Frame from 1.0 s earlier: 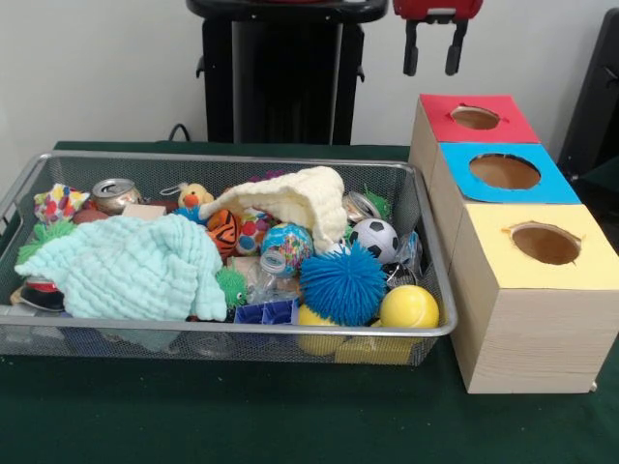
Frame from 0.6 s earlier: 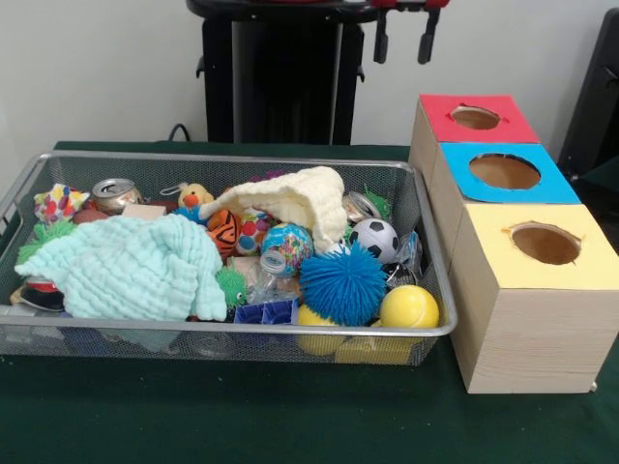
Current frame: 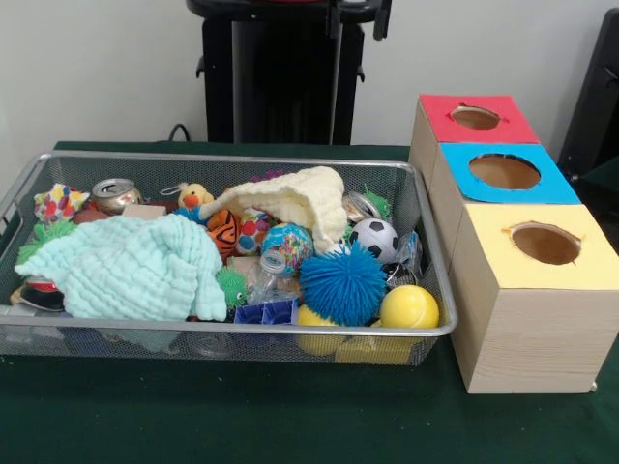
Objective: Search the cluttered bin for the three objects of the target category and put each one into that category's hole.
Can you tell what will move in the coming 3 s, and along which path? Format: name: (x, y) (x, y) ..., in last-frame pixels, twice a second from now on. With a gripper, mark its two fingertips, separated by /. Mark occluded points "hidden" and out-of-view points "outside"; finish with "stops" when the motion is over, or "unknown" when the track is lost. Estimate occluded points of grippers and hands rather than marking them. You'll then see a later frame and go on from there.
gripper: (332, 38)/(380, 39) (346, 38)/(396, 40) (369, 51)/(421, 51) (357, 35)/(415, 35) (335, 30)/(398, 29) (277, 90)/(339, 89) (231, 155)/(292, 155)

